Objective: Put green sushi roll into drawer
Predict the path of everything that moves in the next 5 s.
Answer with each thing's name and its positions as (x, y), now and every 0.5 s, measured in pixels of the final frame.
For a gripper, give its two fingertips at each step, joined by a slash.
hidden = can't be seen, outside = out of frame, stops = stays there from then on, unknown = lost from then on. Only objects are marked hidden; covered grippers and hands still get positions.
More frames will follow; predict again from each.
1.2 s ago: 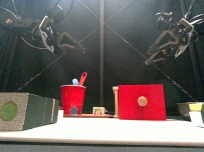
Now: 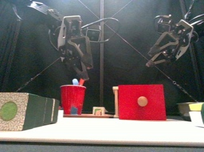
green sushi roll: (29, 111) (29, 111) (29, 111) (29, 111) (29, 111) (30, 105) (34, 91) (69, 74) (103, 76) (123, 77) (135, 77)
left gripper: (90, 68)/(86, 79) (72, 79)/(60, 87) (52, 79)/(35, 87) (49, 91)/(27, 99) (49, 99)/(21, 106) (49, 103)/(22, 108) (50, 95)/(30, 99) (78, 77)/(70, 82) (107, 79)/(104, 82) (126, 79)/(123, 82) (139, 80)/(135, 83)
right gripper: (149, 55)/(147, 65) (150, 57)/(148, 67) (152, 59)/(150, 70) (153, 62)/(152, 72) (154, 63)/(152, 74) (155, 64)/(153, 75) (155, 64)/(154, 75) (157, 64)/(155, 75) (165, 67)/(166, 78) (170, 71)/(172, 82) (173, 74)/(175, 84)

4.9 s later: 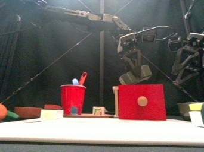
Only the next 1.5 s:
green sushi roll: (135, 76) (135, 81) (135, 82) hidden
left gripper: (139, 79)/(135, 82) (138, 84)/(135, 87) (138, 84)/(135, 88) (138, 84)/(134, 89)

